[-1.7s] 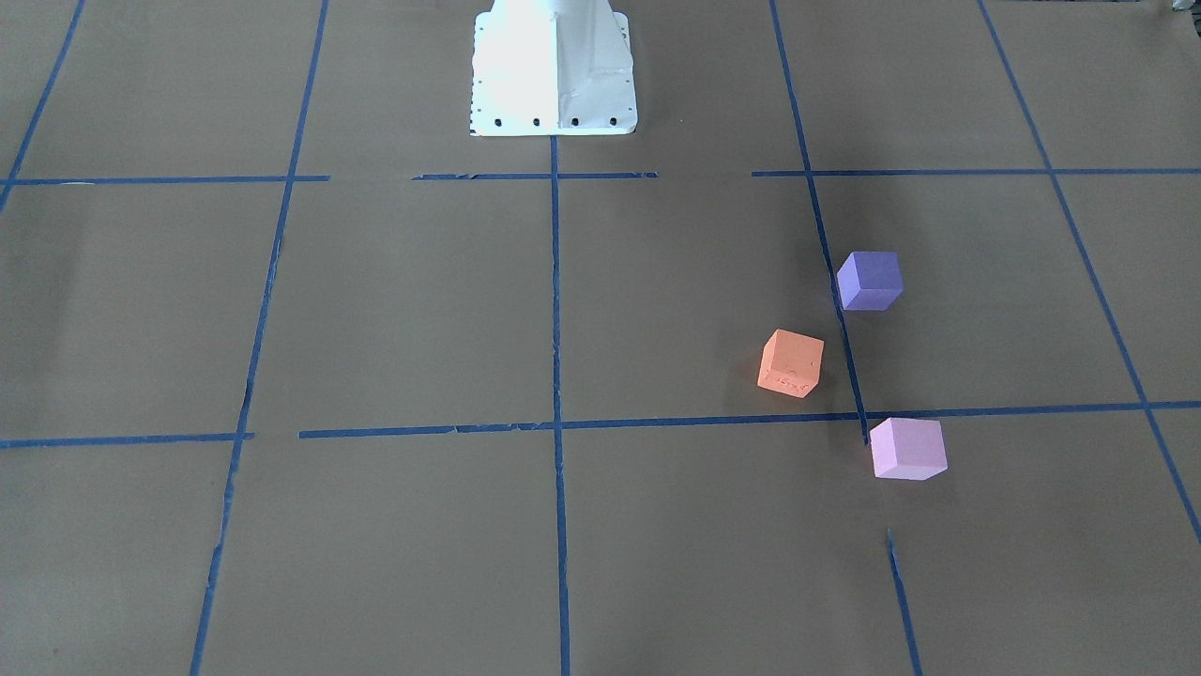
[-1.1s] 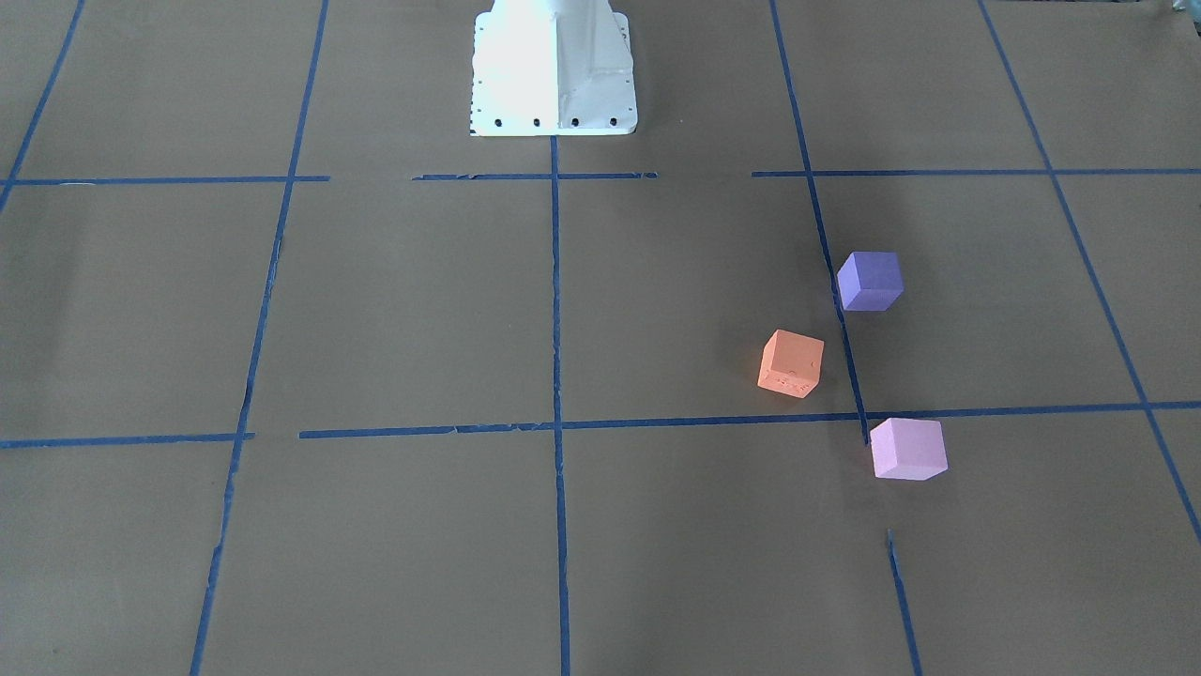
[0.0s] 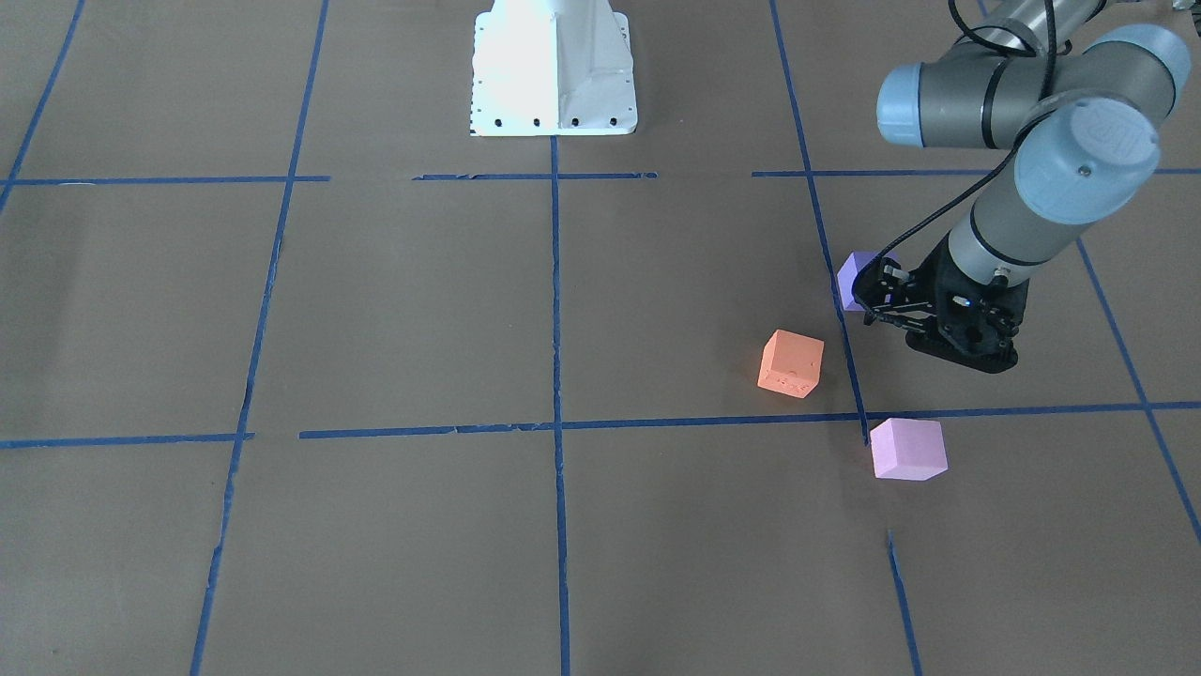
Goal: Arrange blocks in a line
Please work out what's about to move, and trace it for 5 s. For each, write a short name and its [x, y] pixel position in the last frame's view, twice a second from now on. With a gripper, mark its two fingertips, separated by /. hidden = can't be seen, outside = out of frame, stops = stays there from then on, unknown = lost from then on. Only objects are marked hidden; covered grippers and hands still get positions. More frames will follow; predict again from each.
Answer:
orange block: [790, 362] [790, 362] [790, 362] [790, 362] [790, 362] [787, 362] [783, 362] [807, 360] [862, 355] [916, 350] [945, 351]
robot's left gripper: [944, 341]/[869, 317] [891, 347]/[822, 326] [865, 354]/[799, 333] [836, 353]/[773, 333] [831, 358]/[769, 339] [826, 364]/[765, 347] [814, 365]/[754, 349] [797, 361]/[758, 350] [825, 341]/[783, 330] [925, 342]/[878, 329] [971, 348]/[926, 337]

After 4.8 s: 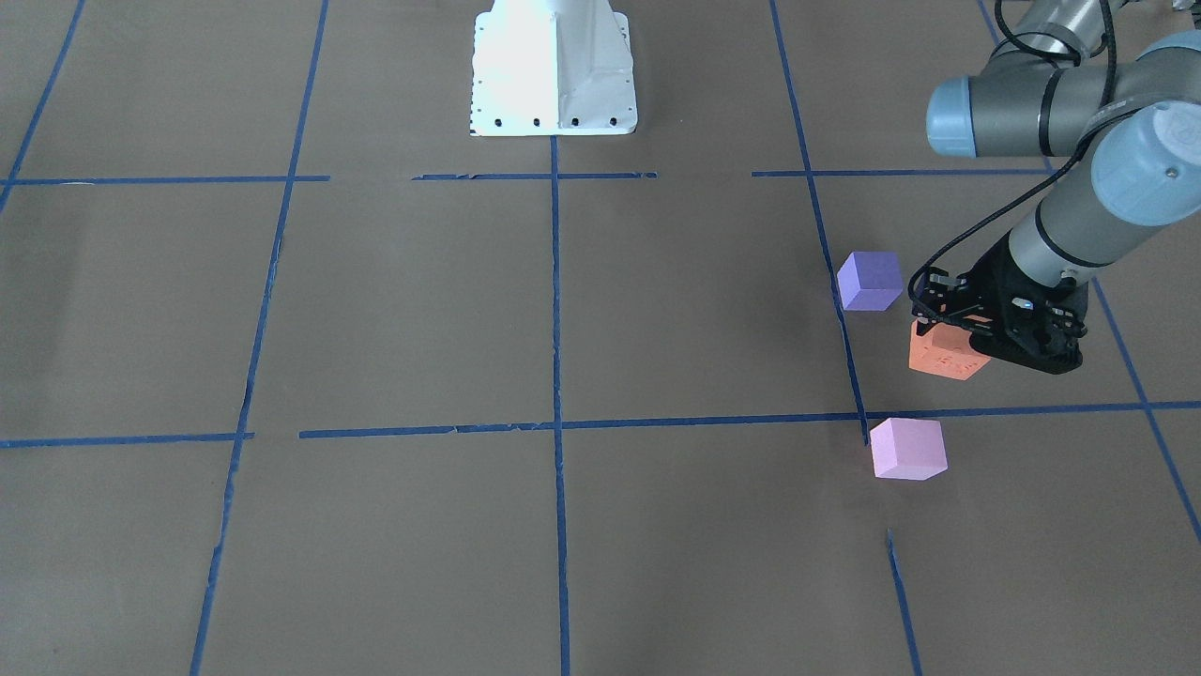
orange block: [950, 347] [937, 356] [925, 365] [914, 369] [906, 368] [898, 366] stops
robot's left gripper: [966, 343]/[919, 330] [964, 357]/[920, 349] [938, 356]/[897, 349] [929, 366]/[889, 360] [919, 363]/[880, 358] [912, 361]/[873, 357] [911, 362]/[872, 357] [924, 361]/[863, 354] [923, 353]/[862, 344] [988, 345]/[920, 337] outside/[1139, 324]

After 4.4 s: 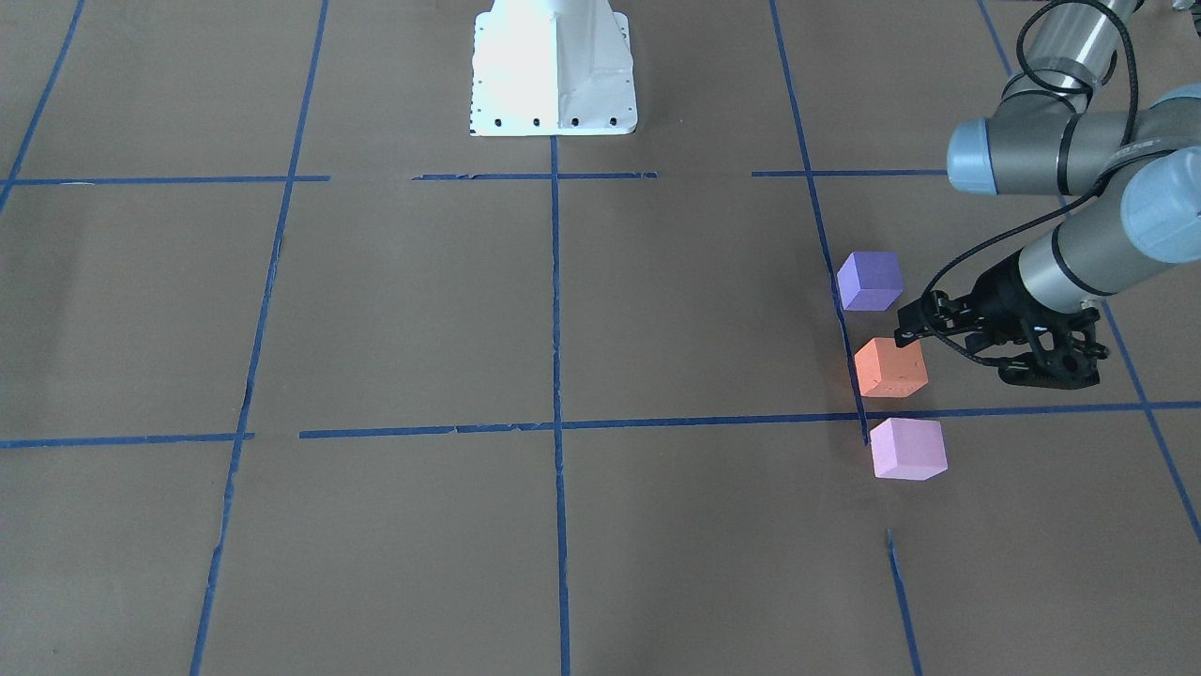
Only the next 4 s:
robot's left gripper: [964, 347]/[899, 340] [1167, 348]/[1084, 332] outside outside outside outside outside outside outside

